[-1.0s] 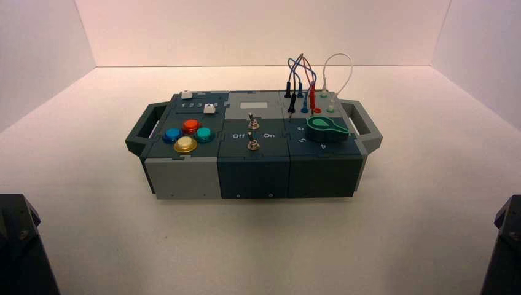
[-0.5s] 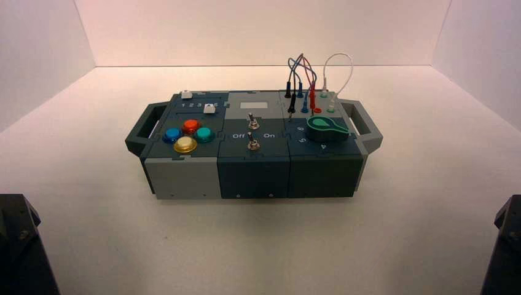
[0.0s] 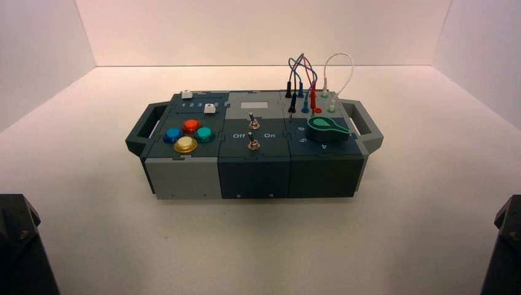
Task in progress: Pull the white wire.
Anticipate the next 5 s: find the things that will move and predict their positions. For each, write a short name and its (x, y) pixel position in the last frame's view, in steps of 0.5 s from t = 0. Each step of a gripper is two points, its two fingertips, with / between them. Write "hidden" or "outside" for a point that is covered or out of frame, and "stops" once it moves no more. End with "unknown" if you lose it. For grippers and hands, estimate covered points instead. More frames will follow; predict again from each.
robot's left gripper: outside outside outside outside (199, 2)/(199, 2) (202, 3)/(202, 3) outside stops
robot's right gripper: outside outside (425, 29)/(429, 30) (376, 35)/(422, 43) (343, 68)/(395, 75) (331, 81)/(381, 86) (321, 91)/(367, 95) (326, 97)/(357, 100) (335, 98)/(341, 99) (334, 89)/(339, 90) (342, 81)/(347, 81)

